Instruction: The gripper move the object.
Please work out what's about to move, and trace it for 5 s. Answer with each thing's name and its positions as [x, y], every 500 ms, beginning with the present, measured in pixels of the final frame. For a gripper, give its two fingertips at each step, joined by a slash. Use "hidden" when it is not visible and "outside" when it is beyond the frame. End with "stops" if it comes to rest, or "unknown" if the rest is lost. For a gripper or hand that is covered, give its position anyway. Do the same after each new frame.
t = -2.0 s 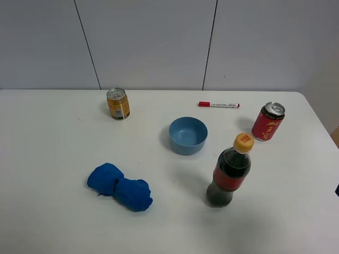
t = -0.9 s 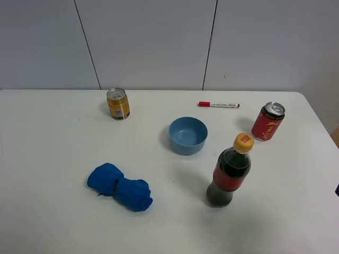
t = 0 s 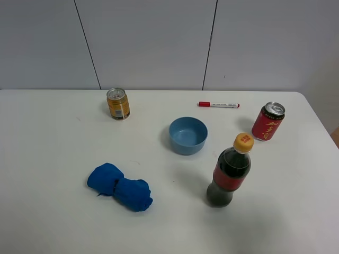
black robot gripper: outside [301, 201]/[299, 190] [294, 168]/[292, 155] [261, 146]/[258, 135] [251, 135]/[246, 125] [234, 156]/[250, 119] [224, 173]/[239, 132] [225, 173]/[241, 132] [225, 171]/[239, 135] [226, 162]/[231, 140] [214, 160]/[221, 139]

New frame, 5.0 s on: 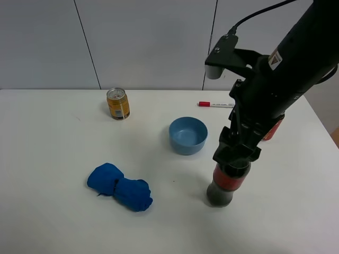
cola bottle with yellow cap: [229, 173] [229, 173] [229, 173] [229, 173] [229, 173] [229, 173] [229, 171] [226, 157] [223, 143] [227, 124] [239, 101]
black robot gripper: [214, 159]/[221, 139] [216, 163]/[217, 142] [219, 166]/[218, 144] [221, 170]/[219, 146] [225, 168]/[222, 145] [226, 164]/[224, 141] [231, 159]/[231, 137] [229, 141]/[231, 120] [227, 122]/[231, 103] [232, 98]/[236, 82] [242, 69]/[245, 57]

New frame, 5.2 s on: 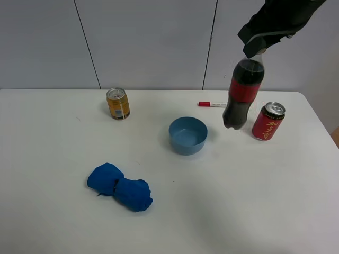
cola bottle with yellow cap: [244, 89] [227, 78] [206, 81] [202, 84] [200, 88] stops
black robot gripper: [247, 55]/[250, 46] [225, 40]/[229, 31] [205, 47]/[209, 39] [200, 52]/[204, 44] [198, 58]/[201, 50] [196, 59]/[199, 50] outside outside outside outside outside

